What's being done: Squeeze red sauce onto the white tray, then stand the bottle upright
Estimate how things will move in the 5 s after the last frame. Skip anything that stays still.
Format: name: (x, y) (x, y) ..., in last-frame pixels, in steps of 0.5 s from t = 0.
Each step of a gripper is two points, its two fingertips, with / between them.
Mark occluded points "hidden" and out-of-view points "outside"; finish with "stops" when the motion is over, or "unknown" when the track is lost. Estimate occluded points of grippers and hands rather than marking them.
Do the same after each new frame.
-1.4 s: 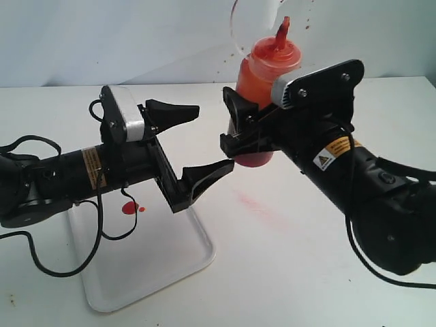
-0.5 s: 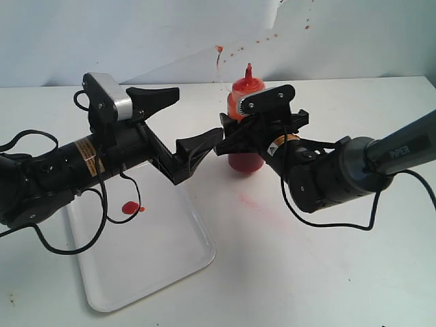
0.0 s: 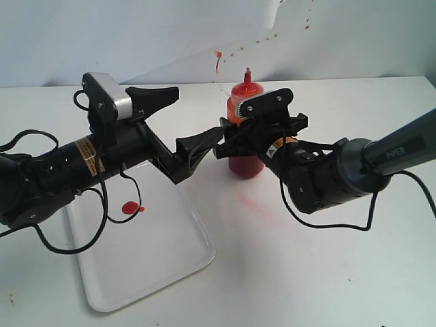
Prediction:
robot's left gripper: (180, 94)/(222, 131) (177, 96)/(220, 131) (189, 116)/(189, 116) (184, 99)/(184, 99) (184, 99)/(184, 99) (184, 99)/(184, 99) (183, 102)/(183, 102) (182, 107)/(182, 107) (182, 107)/(182, 107) (180, 105)/(180, 105) (131, 73)/(131, 73)
robot's right gripper: (223, 122)/(255, 111) (223, 125)/(255, 114) (225, 125)/(256, 114) (217, 127)/(264, 111) (216, 139)/(264, 122) (216, 148)/(265, 127) (218, 150)/(266, 129) (220, 149)/(268, 124) (227, 149)/(275, 123) (289, 139)/(313, 129) (427, 84)/(428, 83)

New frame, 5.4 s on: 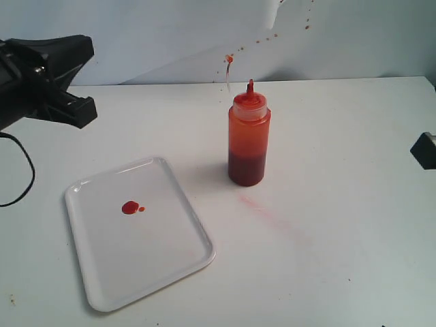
robot's left gripper: (88, 43)/(88, 43) (75, 54)/(75, 54) (75, 54)/(75, 54) (75, 54)/(75, 54) (54, 76)/(54, 76) outside outside outside outside outside outside

